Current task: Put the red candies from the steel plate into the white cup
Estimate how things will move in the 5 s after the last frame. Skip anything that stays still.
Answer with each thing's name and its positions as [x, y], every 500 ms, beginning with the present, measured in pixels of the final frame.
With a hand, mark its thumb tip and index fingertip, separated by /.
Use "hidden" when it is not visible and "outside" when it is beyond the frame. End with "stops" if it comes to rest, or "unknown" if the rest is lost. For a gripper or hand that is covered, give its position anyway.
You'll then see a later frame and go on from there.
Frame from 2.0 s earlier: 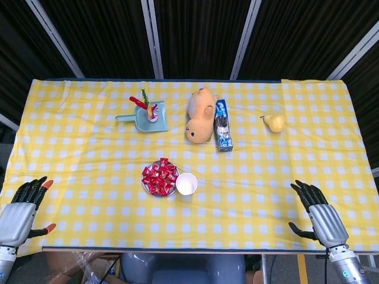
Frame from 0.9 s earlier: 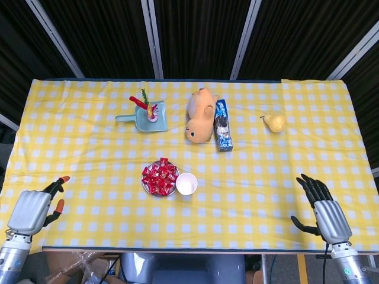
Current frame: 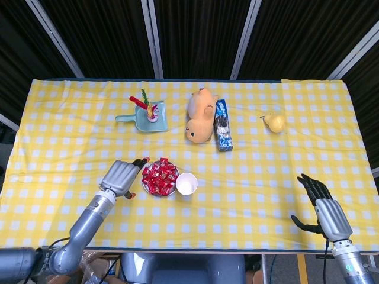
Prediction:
red wrapped candy: [153, 189] [153, 189] [153, 191] [152, 192] [145, 198] stops
red wrapped candy: [147, 179] hidden hidden hidden hidden hidden hidden [134, 186] [134, 186] [134, 186] hidden
red wrapped candy: [163, 164] [163, 164] hidden hidden hidden hidden hidden hidden hidden [187, 186] [187, 186]
left robot hand: [134, 195]/[149, 159] [150, 195]/[165, 163] [152, 193]/[164, 167] [153, 192]/[163, 167] [151, 186]/[158, 171] [149, 180]/[155, 167] [162, 175]/[169, 161] [188, 186]/[195, 173] [197, 191]/[204, 179] [179, 188]/[186, 173] [149, 193]/[159, 170]

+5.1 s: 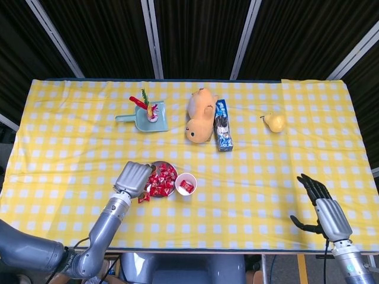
red wrapped candy: [171, 176] [171, 176] [171, 176] hidden hidden hidden [188, 184] [201, 194] [201, 205] stops
left robot hand: [143, 195]/[154, 169] [146, 194]/[156, 173] [155, 192]/[165, 174] [154, 190]/[161, 175] [151, 186]/[156, 173] [158, 184]/[165, 172] [178, 187]/[185, 175] [188, 189]/[194, 177] [180, 189]/[189, 169] [172, 189]/[182, 163] [162, 191]/[173, 161]

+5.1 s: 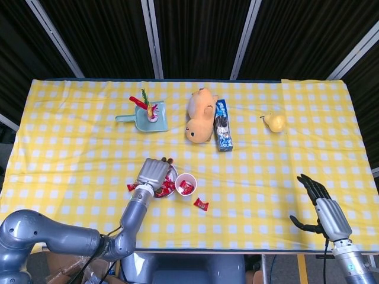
red wrapped candy: [162, 191] [162, 191] [162, 190] hidden hidden [176, 175] [189, 181] [193, 186] [213, 202] [224, 211] [224, 211]
left robot hand: [160, 191]/[171, 161] [160, 193]/[169, 167] [158, 192]/[166, 171] [158, 188]/[163, 172] [159, 182]/[164, 169] [168, 180]/[175, 167] [181, 185]/[189, 173] [186, 188]/[192, 176] [183, 190]/[192, 172] [167, 190]/[176, 168] [146, 191]/[154, 167]

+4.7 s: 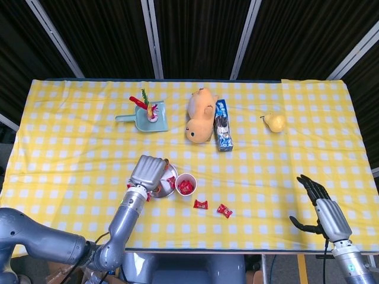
left robot hand: [158, 189]/[166, 167] [141, 191]/[150, 168] [141, 190]/[148, 169] [143, 189]/[150, 169] [149, 185]/[161, 160] [177, 196]/[195, 172] [199, 217]/[223, 195] [209, 216]/[228, 198] [215, 214]/[229, 198] [218, 214]/[230, 200] [223, 215]/[232, 204]

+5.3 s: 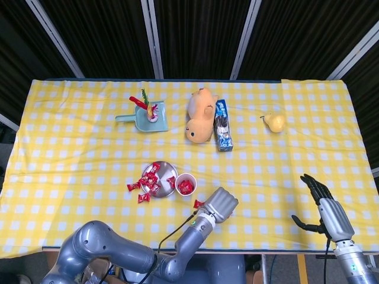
red wrapped candy: [224, 211] [224, 211] [221, 214] [220, 208] [211, 193] [194, 183] hidden [184, 179] stops
left robot hand: [226, 217]/[233, 208] [224, 216]/[230, 209] [221, 216]/[227, 209] [219, 209]/[224, 202] [208, 194]/[214, 186] [185, 185]/[191, 177] [176, 188]/[186, 172] [175, 199]/[192, 177] [177, 212]/[198, 193] [187, 214]/[204, 196] [195, 212]/[209, 196]

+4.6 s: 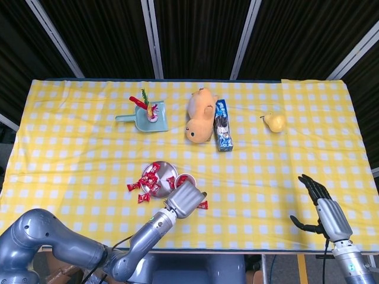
left robot hand: [189, 212]/[205, 195] [196, 211]/[210, 197] [198, 208]/[210, 193] [204, 209]/[217, 192] [205, 210]/[220, 194] [205, 211]/[220, 195] [206, 211]/[222, 194] [206, 211]/[222, 196] [205, 211]/[219, 198] [205, 210]/[214, 201] [210, 209]/[217, 201]

